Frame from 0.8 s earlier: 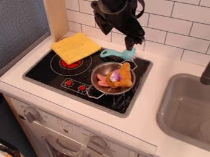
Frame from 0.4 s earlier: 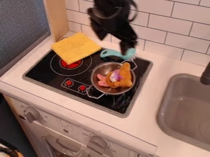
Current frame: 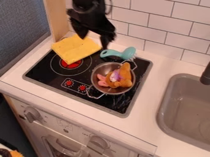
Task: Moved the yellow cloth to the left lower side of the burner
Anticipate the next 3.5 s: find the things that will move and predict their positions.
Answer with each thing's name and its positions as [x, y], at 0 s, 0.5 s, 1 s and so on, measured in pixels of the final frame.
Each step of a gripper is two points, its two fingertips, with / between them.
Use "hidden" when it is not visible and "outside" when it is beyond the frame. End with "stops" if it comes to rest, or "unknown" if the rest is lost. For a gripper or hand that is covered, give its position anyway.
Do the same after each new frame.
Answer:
yellow cloth: [75, 48] [75, 48] [75, 48] [74, 51] [73, 54] [65, 62] [50, 75] [46, 77]
black robot gripper: [82, 39]/[105, 49] [68, 31]/[88, 39] [63, 35]/[82, 40] [63, 44]/[82, 49] [63, 53]/[81, 57] [55, 64]/[74, 67] [38, 76]/[59, 78] [33, 78]/[55, 80]

